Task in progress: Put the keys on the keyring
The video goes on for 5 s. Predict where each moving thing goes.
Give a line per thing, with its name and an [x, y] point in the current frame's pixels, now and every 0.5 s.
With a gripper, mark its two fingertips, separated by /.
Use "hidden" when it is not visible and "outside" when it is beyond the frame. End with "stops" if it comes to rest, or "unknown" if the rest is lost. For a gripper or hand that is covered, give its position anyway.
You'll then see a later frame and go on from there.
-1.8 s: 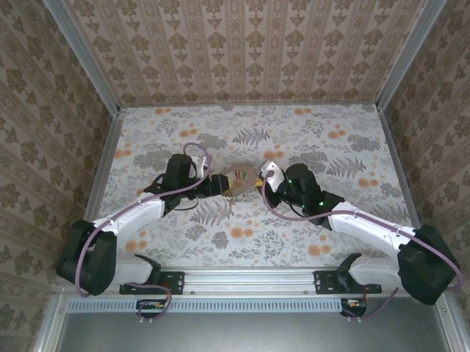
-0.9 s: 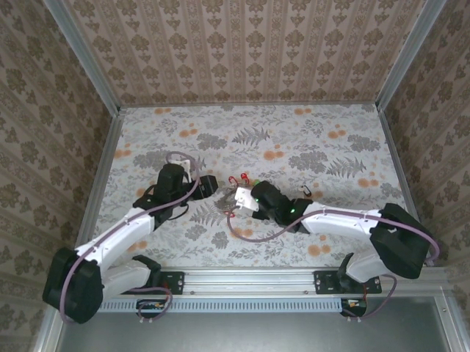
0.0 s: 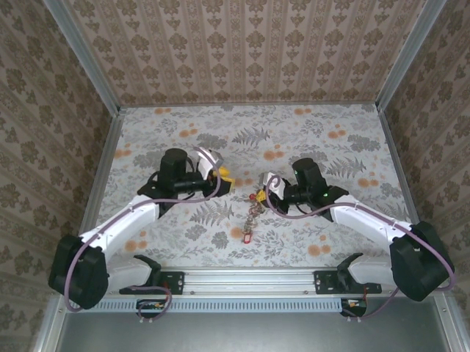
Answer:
robot's left gripper: [229, 173]/[234, 181] [245, 186]/[247, 196] [250, 191]/[250, 198] [252, 193]/[252, 197] [255, 193]/[255, 196] [254, 193]/[254, 196] [252, 192]/[252, 197] [252, 193]/[252, 196] [253, 194]/[253, 194] [251, 192]/[251, 192] [249, 189]/[249, 189]
robot's right gripper: [257, 199]/[257, 198] [256, 199]/[256, 198] [255, 198]/[255, 197] [255, 198]/[255, 198] [255, 197]/[255, 197] [255, 197]/[255, 197] [255, 196]/[255, 196] [255, 196]/[255, 195] [255, 195]/[255, 195] [265, 187]/[269, 179] [303, 178]/[310, 179]

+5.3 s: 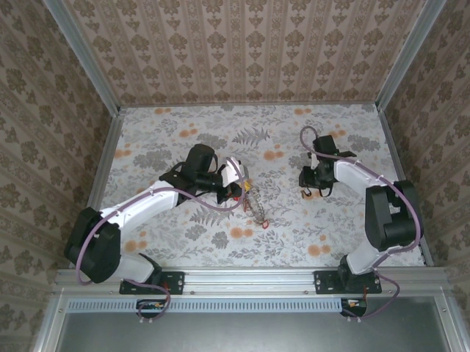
key with black tag: [306, 191] [306, 192] [305, 192] [305, 192] [305, 192] [305, 192] [305, 192] [294, 180] [277, 185] [265, 191] [261, 193]
robot's right gripper: [303, 184]/[310, 184] [302, 182]/[308, 183] [303, 184]/[306, 184] [303, 184]/[305, 184] [302, 183]/[305, 184] [301, 182]/[304, 183] [301, 184]/[302, 185] [296, 176]/[296, 176] [275, 179]/[275, 179] [262, 187]/[262, 186] [255, 187]/[255, 186]

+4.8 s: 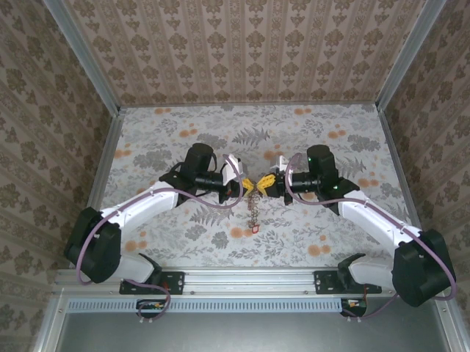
robot's right gripper: [257, 187]/[257, 186] [253, 185]/[253, 184] [254, 182]/[254, 181] [256, 182]/[256, 181] [257, 180]/[257, 179] [259, 179]/[260, 178] [261, 179]/[262, 177] [263, 180]/[266, 177] [269, 186]/[271, 179] [266, 195]/[266, 189] [263, 194]/[263, 190]

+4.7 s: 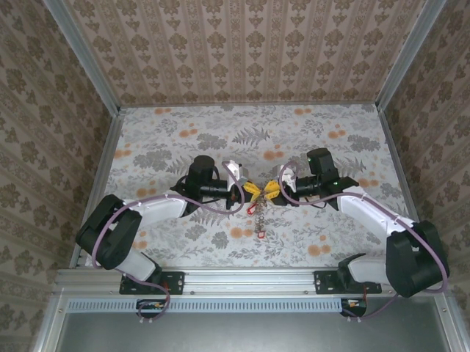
robot's right gripper: [265, 196]/[265, 190] [263, 193]/[263, 192] [262, 194]/[262, 194] [262, 196]/[262, 196] [263, 195]/[263, 194] [263, 193]/[264, 188] [264, 190]/[264, 186] [263, 186]/[263, 186] [264, 188]/[264, 187] [263, 192]/[263, 191] [263, 188]/[264, 185]

